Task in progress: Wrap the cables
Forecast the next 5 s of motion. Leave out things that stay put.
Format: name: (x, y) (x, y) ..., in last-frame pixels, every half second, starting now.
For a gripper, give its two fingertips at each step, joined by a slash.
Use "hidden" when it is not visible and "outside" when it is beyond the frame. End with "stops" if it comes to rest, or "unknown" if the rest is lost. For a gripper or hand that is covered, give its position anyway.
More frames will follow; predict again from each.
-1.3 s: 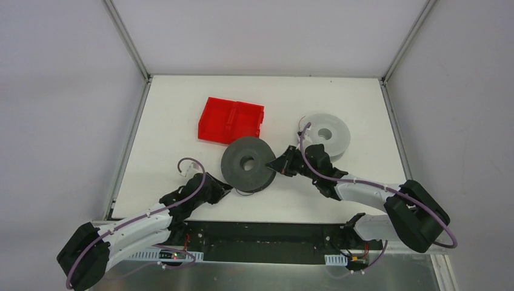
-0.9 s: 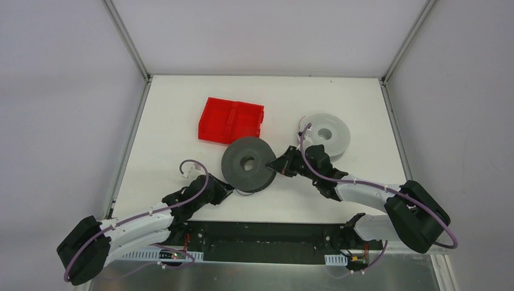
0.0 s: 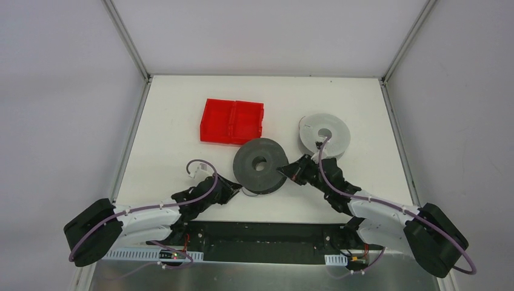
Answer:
dark grey cable spool: (260, 166) (264, 165) (266, 164) (268, 163) (269, 162) (269, 162) stops
robot's left gripper: (238, 188)/(240, 185) (247, 188)/(248, 186) (250, 185)/(250, 185) (252, 182)/(252, 182) (253, 180)/(253, 180) (251, 180)/(251, 180) (256, 184)/(256, 184) (264, 181)/(264, 181) (269, 180)/(269, 180) (271, 180)/(272, 179) (276, 179)/(276, 179)

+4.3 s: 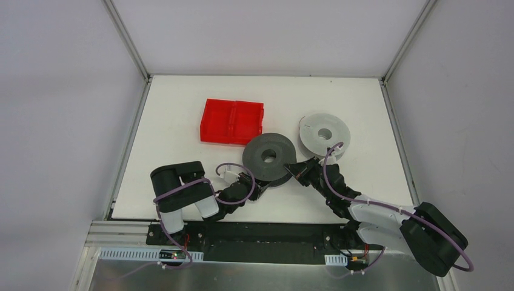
dark grey cable spool: (270, 159) (270, 158) (271, 158) (271, 158) (272, 158) (272, 158) (272, 159) (272, 160) (273, 160) (275, 162) (279, 165)
robot's left gripper: (271, 180)/(271, 179) (274, 179)/(274, 179) (274, 177)/(275, 177) (272, 178)/(272, 176) (272, 181)/(273, 178) (272, 184)/(272, 181) (269, 189)/(270, 185) (268, 189)/(269, 188) (265, 187)/(265, 187) (257, 177)/(257, 176) (241, 168)/(243, 167)
robot's right gripper: (286, 166)/(286, 166) (286, 165)/(286, 165) (286, 164)/(286, 164) (286, 164)/(286, 164) (287, 166)/(287, 166) (287, 166)/(287, 166) (288, 167)/(288, 167) (288, 167)/(288, 167) (288, 167)/(288, 167) (290, 169)/(290, 169) (297, 175)/(302, 180)

